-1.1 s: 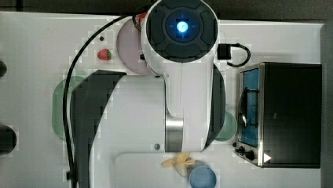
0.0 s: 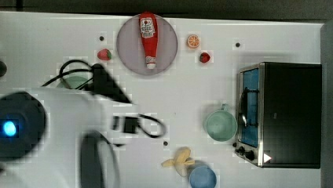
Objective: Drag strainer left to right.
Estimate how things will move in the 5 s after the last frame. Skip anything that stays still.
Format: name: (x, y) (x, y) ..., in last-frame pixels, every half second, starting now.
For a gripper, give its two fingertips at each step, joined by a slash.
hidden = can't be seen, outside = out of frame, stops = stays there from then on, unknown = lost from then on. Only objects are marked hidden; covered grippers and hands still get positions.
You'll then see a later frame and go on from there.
green oval strainer: (76, 110) (76, 110) (76, 110) (80, 108) (92, 107) (108, 111) (128, 112) (151, 111) (174, 111) (182, 111) (182, 111)
gripper: (128, 126)/(106, 98) (75, 136)/(65, 111) (68, 136)/(64, 114) (92, 124)/(90, 104) (101, 117)/(103, 96) (121, 122)/(123, 101) (147, 122)/(150, 102) (172, 121)/(174, 101) (192, 123)/(194, 103) (194, 126)/(194, 105) (188, 119)/(177, 96)

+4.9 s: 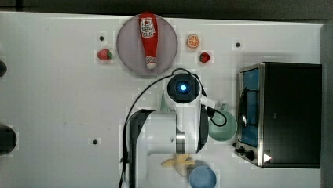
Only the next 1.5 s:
gripper: (187, 122)/(179, 100) (200, 110)/(178, 81) (217, 138)/(188, 105) (210, 131)/(183, 104)

